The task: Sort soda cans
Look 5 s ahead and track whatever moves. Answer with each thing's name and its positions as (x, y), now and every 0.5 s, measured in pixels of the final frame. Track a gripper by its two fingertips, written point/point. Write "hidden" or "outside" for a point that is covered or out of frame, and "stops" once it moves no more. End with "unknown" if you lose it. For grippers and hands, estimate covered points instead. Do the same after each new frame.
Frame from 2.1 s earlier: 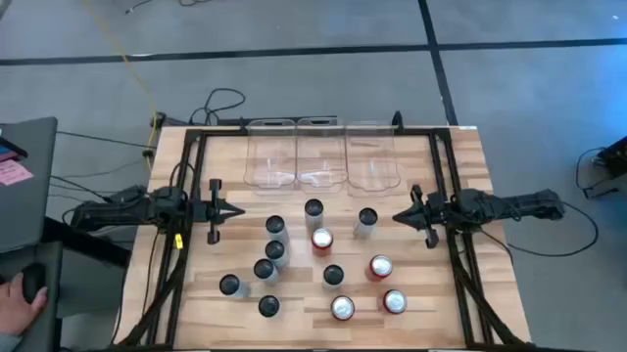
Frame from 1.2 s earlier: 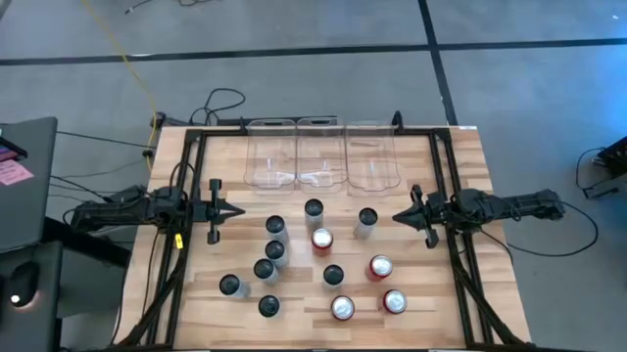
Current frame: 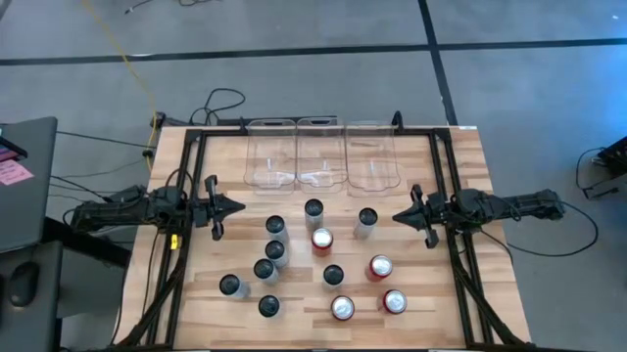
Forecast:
silver can with black top: (277, 231) (277, 231) (277, 231) (277, 231) (277, 231) (277, 231) (277, 231) (277, 231) (284, 231) (290, 227) (295, 223)
robot's left gripper: (247, 209)/(247, 209) (244, 224)/(244, 224) (244, 222)/(244, 222) (246, 212)/(246, 213) (248, 206)/(247, 217) (249, 204)/(245, 222) (259, 204)/(257, 222) (268, 209)/(266, 226) (279, 211)/(274, 233) (293, 212)/(287, 234) (304, 211)/(300, 229)
robot's right gripper: (393, 219)/(392, 217) (403, 209)/(402, 207) (402, 202)/(401, 199) (396, 182)/(396, 180) (393, 187)/(395, 182) (405, 203)/(401, 194) (401, 192)/(401, 177) (388, 201)/(387, 183) (377, 193)/(382, 173) (374, 184)/(379, 162) (373, 191)/(378, 170)

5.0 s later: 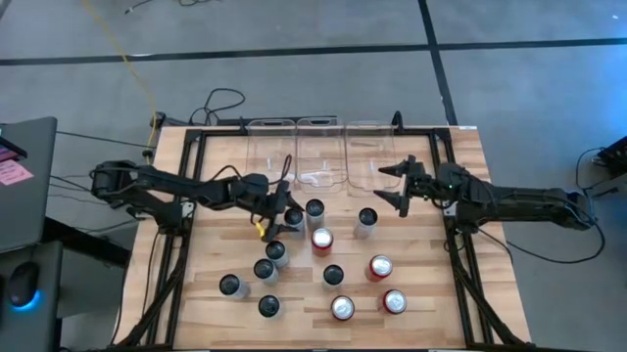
silver can with black top: (295, 223) (290, 211) (282, 199) (270, 153) (264, 139) stops
robot's left gripper: (304, 211)/(300, 229) (299, 202)/(298, 218) (287, 182)/(290, 198) (271, 132)/(279, 147) (263, 122)/(272, 133) (264, 121)/(273, 131) (261, 118)/(273, 131) (247, 114)/(261, 130) (256, 144)/(265, 164) (258, 178)/(260, 199) (249, 222)/(241, 246)

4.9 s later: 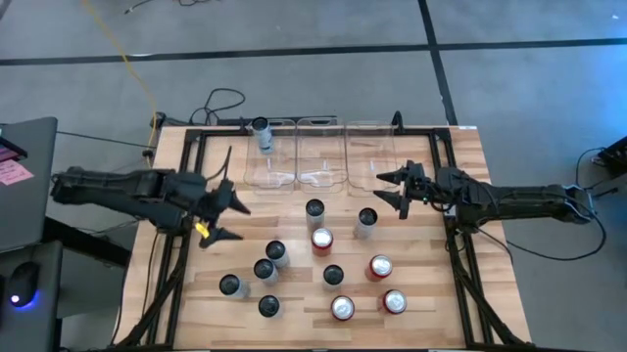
silver can with black top: (234, 286) (234, 286) (234, 286) (236, 286) (240, 277) (243, 254) (245, 218) (254, 172) (271, 139) (280, 125) (281, 126)
robot's left gripper: (251, 216)/(244, 240) (231, 253)/(220, 275) (233, 273)/(225, 297) (240, 273)/(234, 298) (246, 266)/(242, 284) (247, 244)/(246, 261) (239, 209)/(242, 225) (247, 159)/(256, 175) (273, 127)/(282, 141) (283, 114)/(290, 127) (283, 118)/(289, 129)
robot's right gripper: (373, 191)/(377, 176) (370, 187)/(376, 175) (369, 186)/(376, 175) (369, 185)/(377, 174) (369, 193)/(375, 180) (369, 198)/(374, 184) (369, 198)/(374, 185) (369, 199)/(375, 186) (370, 201)/(377, 187) stops

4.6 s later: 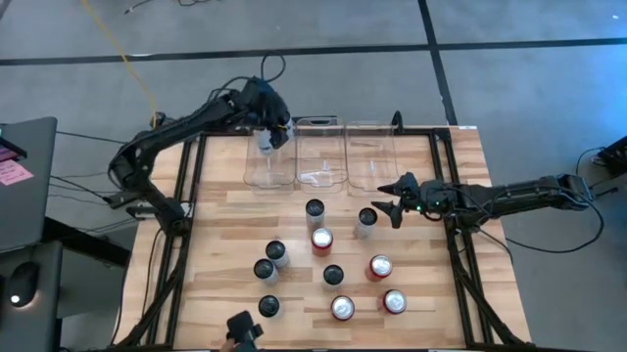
robot's left gripper: (282, 116)/(289, 129) (283, 120)/(289, 131) (283, 122)/(290, 135) (282, 121)/(290, 135) (265, 104)/(276, 119) (254, 127)/(263, 144) (254, 164)/(260, 183) (260, 182)/(264, 200) (265, 215)/(263, 232) (279, 225)/(275, 248) (277, 226)/(275, 250)
robot's right gripper: (371, 203)/(378, 189) (371, 204)/(378, 190) (371, 208)/(377, 194) (371, 207)/(377, 193) (371, 207)/(377, 193) (370, 204)/(375, 190) (368, 204)/(371, 190) (358, 210)/(362, 195) stops

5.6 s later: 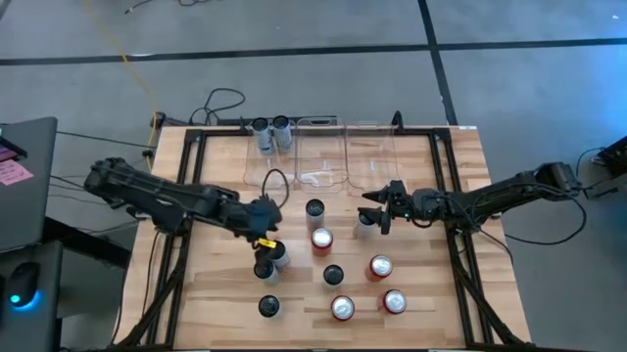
silver can with black top: (277, 254) (277, 254) (277, 254) (277, 254) (278, 252) (278, 250) (271, 223) (262, 179) (260, 149) (265, 142) (266, 145)
robot's left gripper: (278, 230)/(284, 250) (273, 238)/(282, 258) (273, 236)/(281, 257) (274, 238)/(282, 260) (276, 243)/(282, 264) (275, 238)/(280, 254) (262, 215)/(270, 229) (250, 165)/(260, 178) (245, 132)/(256, 142) (258, 134)/(268, 145) (257, 141)/(267, 151)
robot's right gripper: (357, 209)/(362, 196) (358, 217)/(362, 203) (358, 218)/(362, 204) (358, 218)/(362, 204) (358, 220)/(362, 206) (358, 221)/(362, 206) (358, 221)/(362, 206) (358, 220)/(362, 206) (358, 220)/(362, 205) (359, 221)/(363, 206) (360, 226)/(363, 211)

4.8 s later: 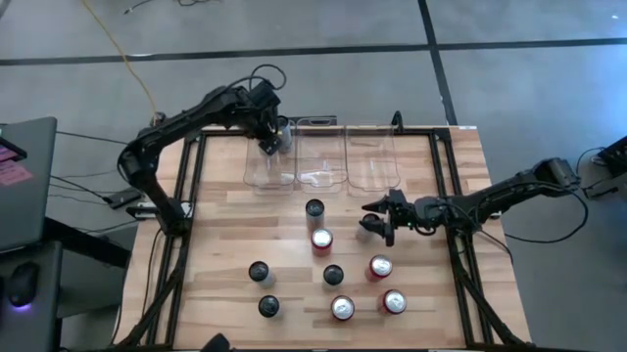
robot's left gripper: (260, 132)/(270, 143) (256, 146)/(266, 155) (257, 145)/(268, 153) (258, 141)/(271, 152) (250, 131)/(264, 143) (232, 132)/(246, 144) (238, 166)/(245, 177) (251, 170)/(256, 183) (263, 198)/(262, 214) (264, 232)/(258, 248) (257, 256)/(246, 273)

